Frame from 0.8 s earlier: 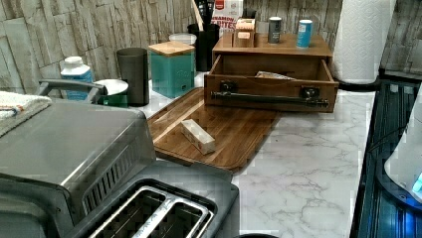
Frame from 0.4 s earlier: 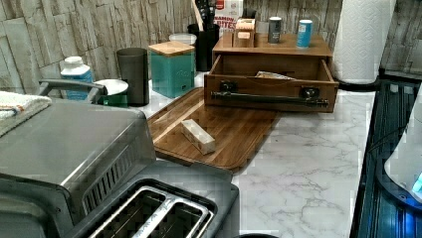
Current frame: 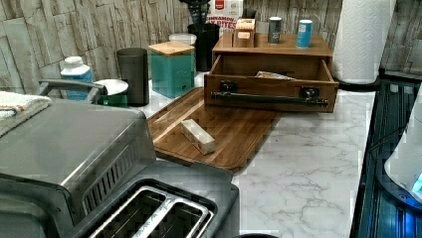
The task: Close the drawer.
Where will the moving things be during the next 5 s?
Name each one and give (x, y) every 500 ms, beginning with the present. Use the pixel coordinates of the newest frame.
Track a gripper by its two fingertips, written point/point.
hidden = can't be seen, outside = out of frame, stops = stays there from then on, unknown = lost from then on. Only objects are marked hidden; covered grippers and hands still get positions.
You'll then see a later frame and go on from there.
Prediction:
wooden drawer with metal handle: (271, 85) (271, 85) (271, 85) (271, 85) (271, 85) (271, 85) (271, 85) (271, 84) (271, 81) (271, 79) (271, 75)
black robot gripper: (199, 31)/(202, 30) (201, 56)/(205, 55) (209, 82)/(213, 81) (215, 89)/(219, 88) (221, 97)/(226, 96) (227, 104)/(232, 104) (243, 115)/(247, 114) (267, 126)/(272, 125) (267, 116)/(271, 115) (267, 106)/(271, 105) (266, 97)/(271, 96)

